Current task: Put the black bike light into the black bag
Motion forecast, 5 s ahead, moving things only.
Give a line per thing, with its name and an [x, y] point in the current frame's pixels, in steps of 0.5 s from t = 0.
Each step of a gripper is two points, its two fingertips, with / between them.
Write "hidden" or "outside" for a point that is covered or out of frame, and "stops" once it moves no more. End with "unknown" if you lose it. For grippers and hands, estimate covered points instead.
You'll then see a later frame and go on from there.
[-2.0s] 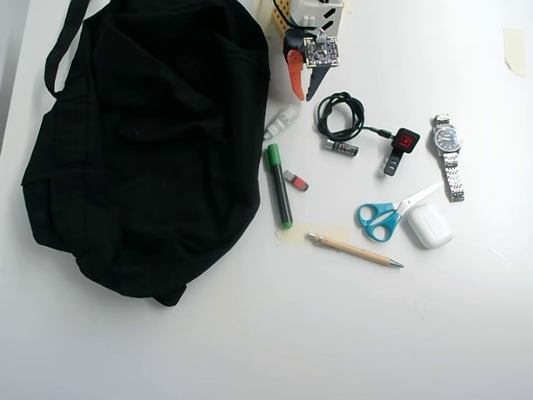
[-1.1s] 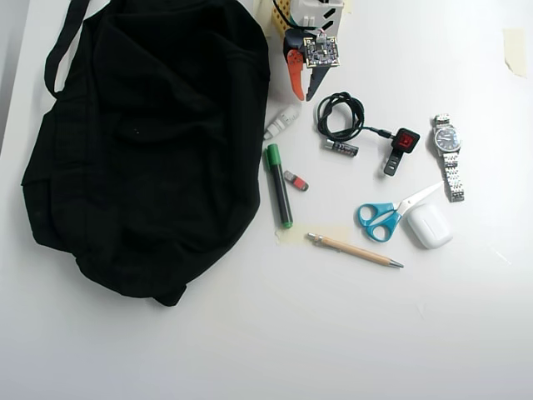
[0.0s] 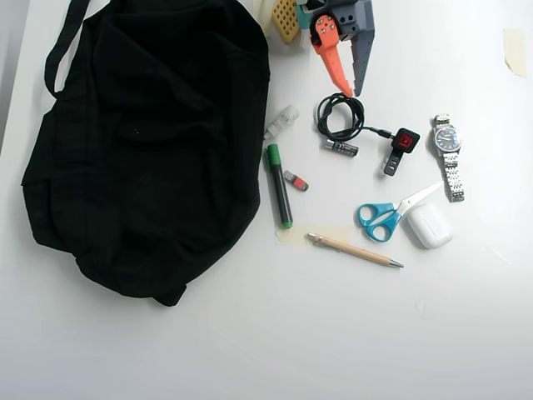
orange and grey gripper: [350, 95]/[356, 95] [396, 92]/[404, 91] [384, 124]/[391, 123] [384, 146]/[392, 144] [383, 164]/[395, 160] [377, 162]/[406, 151] [376, 159]/[419, 140] [396, 152]/[441, 124] [397, 153]/[444, 126] [395, 153]/[445, 127] [383, 146]/[439, 125]

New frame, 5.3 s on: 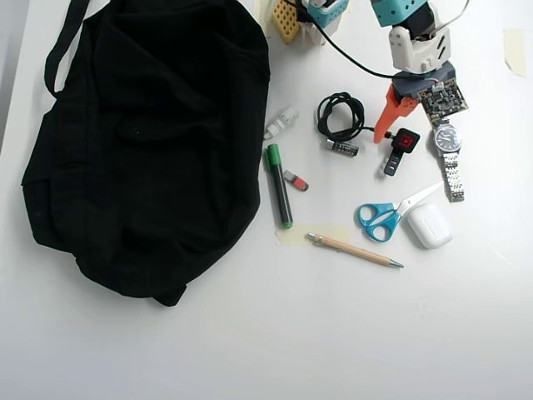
orange and grey gripper: [376, 143]/[436, 123] [370, 141]/[432, 124] [364, 139]/[429, 125] [360, 141]/[425, 128] [358, 144]/[422, 133] [358, 148]/[420, 136] [368, 150]/[420, 138] [378, 152]/[420, 140] [383, 154]/[419, 142] [385, 155]/[418, 143] [388, 157]/[422, 145]

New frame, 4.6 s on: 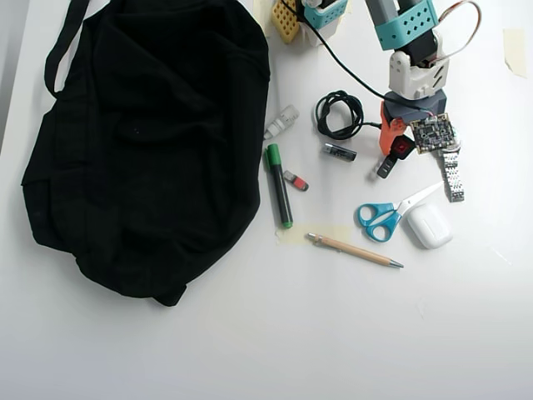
black bike light with red lens: [397, 154] [402, 156] [367, 160] [281, 148] [190, 136] [161, 177] [157, 177] stops
orange and grey gripper: [386, 155]/[418, 143] [389, 157]/[423, 145] [353, 162]/[387, 151] [269, 150]/[301, 148] [180, 134]/[214, 144] [147, 112]/[199, 143] [305, 65]/[335, 68] [384, 61]/[397, 57] [384, 98]/[392, 96] [361, 123]/[367, 122] [335, 127]/[341, 127]

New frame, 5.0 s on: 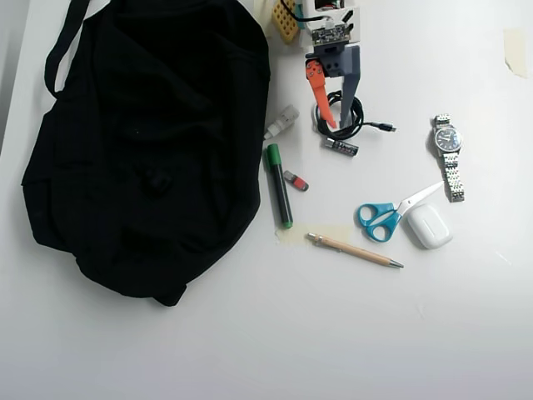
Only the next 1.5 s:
orange and grey gripper: [335, 127]/[341, 127] [306, 113]/[312, 115] stops

